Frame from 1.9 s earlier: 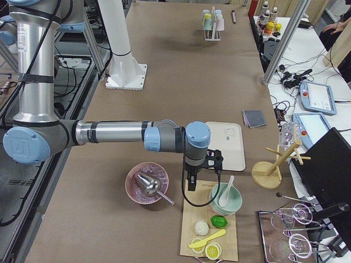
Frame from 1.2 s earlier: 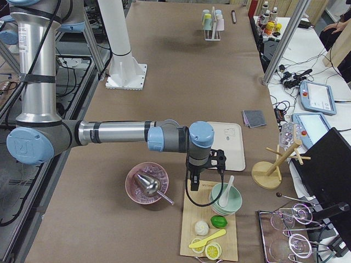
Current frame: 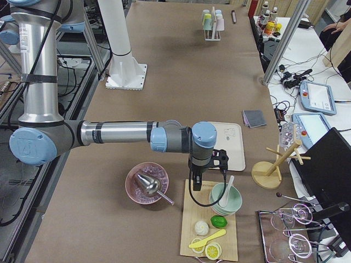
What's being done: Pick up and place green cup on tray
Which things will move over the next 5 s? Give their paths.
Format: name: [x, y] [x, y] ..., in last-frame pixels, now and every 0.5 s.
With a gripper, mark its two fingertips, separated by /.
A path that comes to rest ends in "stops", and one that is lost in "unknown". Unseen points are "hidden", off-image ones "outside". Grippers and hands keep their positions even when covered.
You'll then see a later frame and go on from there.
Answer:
cream rectangular tray: [224, 146] [224, 146] [224, 146] [224, 146] [224, 146] [224, 146] [224, 146] [224, 146] [224, 146] [224, 143] [224, 137]
robot's left gripper: outside outside/[210, 1] [215, 9]/[207, 11] [209, 15]/[202, 16] [207, 19]/[200, 19] [208, 23]/[202, 22] [210, 27]/[203, 26] [211, 29]/[205, 29] stops
robot's right gripper: [196, 168]/[196, 188] [200, 162]/[202, 181] [217, 154]/[219, 170] [225, 147]/[229, 162] [222, 154]/[226, 169] [221, 160]/[224, 174] [220, 163]/[222, 175] [219, 167]/[221, 174] [220, 168]/[221, 172] [222, 167]/[222, 168] [227, 161]/[227, 162]

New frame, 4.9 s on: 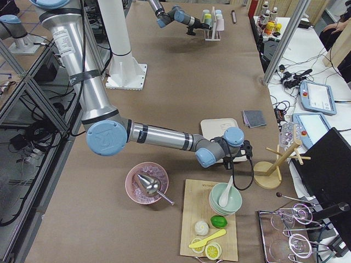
green cup: [207, 25] [208, 24] [209, 23] [209, 22] [210, 18] [210, 13] [211, 8] [212, 7] [211, 11] [211, 26] [210, 43]
cream rectangular tray: [224, 140] [225, 127] [227, 113] [224, 97] [216, 83] [210, 80] [204, 78] [202, 78] stops
robot's left gripper: [212, 30]/[206, 30] [212, 31]/[206, 30] [212, 31]/[208, 30] [213, 29]/[209, 29] [212, 26]/[208, 25] [212, 21]/[208, 20] [215, 15]/[210, 15] [216, 14]/[212, 16] [216, 20]/[211, 24] [220, 32]/[213, 38] [216, 45]/[209, 51]
robot's right gripper: [226, 163]/[226, 164] [229, 156]/[229, 157] [229, 142]/[229, 143] [222, 118]/[222, 118] [213, 99]/[213, 100] [205, 95]/[205, 95] [200, 94]/[200, 94] [198, 94]/[198, 94] [197, 94]/[197, 94] [197, 94]/[197, 95] [201, 90]/[200, 97]

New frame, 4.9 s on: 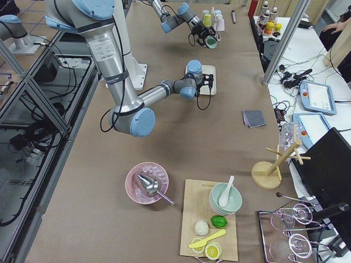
green cup: [211, 42] [208, 49] [206, 57] [203, 62] [200, 66] [202, 68] [203, 71] [203, 71] [203, 71] [204, 72] [205, 74]
robot's left gripper: [218, 42]/[211, 49] [211, 56]/[204, 62] [211, 61]/[205, 67] [208, 66]/[201, 70] [207, 69]/[201, 73] [208, 71]/[203, 76] stops
robot's right gripper: [199, 90]/[199, 96] [212, 91]/[211, 104] [223, 103]/[226, 116] [218, 124]/[224, 137] [220, 148]/[226, 162] [219, 158]/[222, 175] [210, 155]/[211, 173] [200, 157]/[200, 176] [197, 160]/[196, 179] stops

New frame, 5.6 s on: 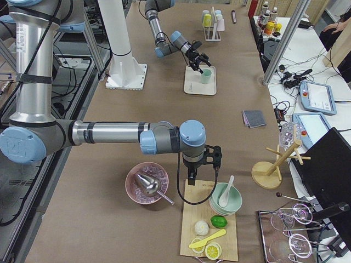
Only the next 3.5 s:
robot's left gripper: [211, 68]/[204, 75] [216, 50]/[209, 57] [225, 18]/[220, 23] outside/[219, 4] outside outside outside outside

